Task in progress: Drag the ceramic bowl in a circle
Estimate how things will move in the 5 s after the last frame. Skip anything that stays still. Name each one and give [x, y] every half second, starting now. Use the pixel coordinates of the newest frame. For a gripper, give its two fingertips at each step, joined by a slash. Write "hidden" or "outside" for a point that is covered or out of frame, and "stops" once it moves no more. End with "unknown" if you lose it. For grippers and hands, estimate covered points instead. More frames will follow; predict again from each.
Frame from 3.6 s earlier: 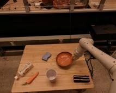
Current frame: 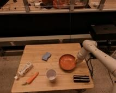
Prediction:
orange ceramic bowl: [68, 62] [67, 62] [62, 58] [63, 53] [68, 50] [73, 51] [76, 53] [73, 56] [70, 59] [66, 59] [63, 55]
robot's right gripper: [76, 63]/[76, 63] [76, 63]/[75, 63] [71, 59]/[70, 58] [70, 54]/[69, 54] [73, 55]/[73, 54] [78, 56]/[77, 55] [83, 59]/[82, 58] [86, 61]/[85, 61] [81, 62]/[80, 61] [75, 60]/[74, 60] [71, 55]/[70, 55]

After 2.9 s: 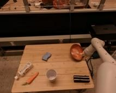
orange ceramic bowl: [77, 52] [74, 56] [71, 59] [67, 60] [64, 56] [64, 53] [68, 52] [73, 52] [74, 58] [71, 62] [65, 63]
robot's right gripper: [82, 58]/[81, 58] [86, 61]/[85, 61] [82, 62]/[81, 61] [76, 61]/[75, 60] [71, 56]/[71, 55] [70, 54]/[69, 54] [75, 53]/[75, 53] [80, 55]/[79, 55] [84, 60]/[83, 60] [80, 64]/[79, 63] [73, 63]/[73, 63]

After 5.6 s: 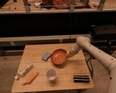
orange ceramic bowl: [59, 57] [61, 53] [68, 53] [73, 57] [73, 62] [67, 63] [61, 63] [59, 56] [63, 53] [70, 55] [76, 58]
robot's right gripper: [67, 57]/[67, 56] [69, 53]/[69, 53] [76, 54]/[75, 53] [82, 60]/[81, 59] [83, 65]/[82, 64] [75, 65]/[74, 65] [69, 62]/[69, 62] [66, 55]/[66, 55] [71, 54]/[70, 53] [79, 55]/[78, 55] [84, 59]/[84, 59]

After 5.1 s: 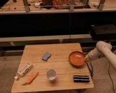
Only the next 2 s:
orange ceramic bowl: [77, 59] [72, 62] [63, 64] [60, 59] [59, 56]
robot's right gripper: [85, 60]/[85, 60] [83, 64]/[82, 64] [72, 63]/[71, 63] [67, 58]/[66, 58] [68, 55]/[68, 55]

